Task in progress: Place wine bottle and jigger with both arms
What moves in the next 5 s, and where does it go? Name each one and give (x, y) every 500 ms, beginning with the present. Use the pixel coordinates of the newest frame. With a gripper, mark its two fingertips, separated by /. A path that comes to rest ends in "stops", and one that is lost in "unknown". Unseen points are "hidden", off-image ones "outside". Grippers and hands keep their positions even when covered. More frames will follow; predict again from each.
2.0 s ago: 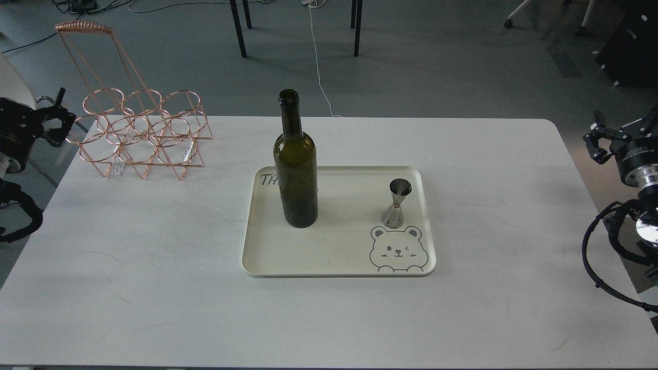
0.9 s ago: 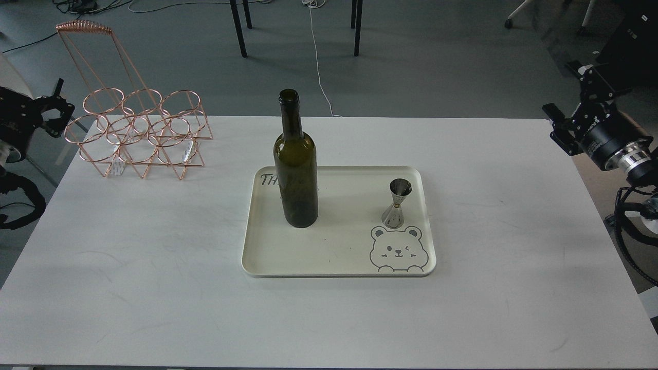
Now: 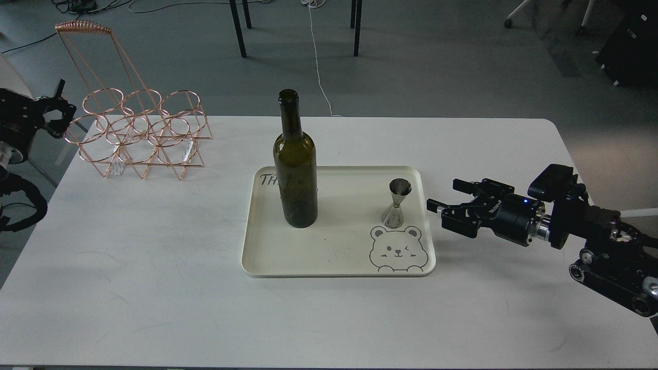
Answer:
steel jigger: (397, 202) (397, 202) (396, 202) (424, 181) (517, 178) (527, 199) (525, 205) (521, 210) (526, 212) (532, 212) (533, 213)
robot's left gripper: outside/(56, 79) outside/(51, 77) outside/(49, 74) outside/(38, 66) outside/(35, 58) outside/(39, 59) outside/(37, 48) outside/(35, 44) outside/(30, 40) outside/(26, 42) outside/(116, 34)
robot's right gripper: (425, 206)/(446, 189) (385, 210)/(400, 195) (384, 196)/(384, 196) (408, 168)/(409, 167) (502, 160)/(502, 160) (515, 184)/(518, 183) (508, 190)/(518, 187) (506, 198)/(520, 193) (527, 209)/(543, 203) (599, 131)/(624, 128) (597, 53)/(612, 70)

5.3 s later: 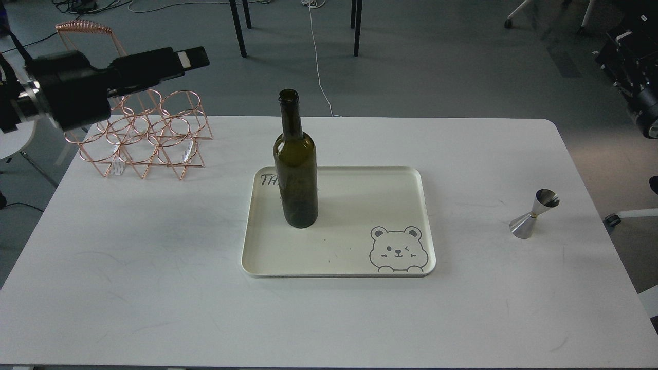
dark green wine bottle: (296, 166) (296, 166) (296, 166) (293, 161) (214, 108) (153, 80) (135, 75) (145, 73) (147, 72) (148, 82) (155, 100)
robot's left gripper: (208, 56)/(185, 66) (304, 122)/(273, 95) (309, 122)/(282, 102) (302, 109)/(296, 105) (204, 23)/(197, 20) outside outside outside outside outside (138, 30)/(127, 27)
robot's right gripper: (616, 29)/(613, 59) (635, 10)/(611, 47) (641, 2)/(614, 40) (641, 2)/(613, 40) outside/(616, 38) outside/(616, 37) outside/(613, 37) outside/(614, 38) stops

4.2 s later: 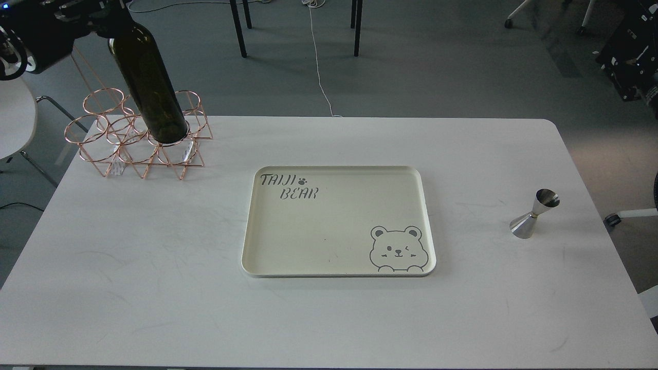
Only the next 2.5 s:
dark green wine bottle: (145, 73) (151, 91) (158, 108) (160, 116) stops
robot's left gripper: outside (132, 3)/(121, 1) (147, 42)/(122, 37) (131, 15)/(93, 21) outside/(10, 5) outside/(45, 41)
robot's right gripper: (642, 0)/(614, 39) (646, 1)/(617, 40) (646, 1)/(618, 40) outside/(620, 44) outside/(647, 33) outside/(657, 58)

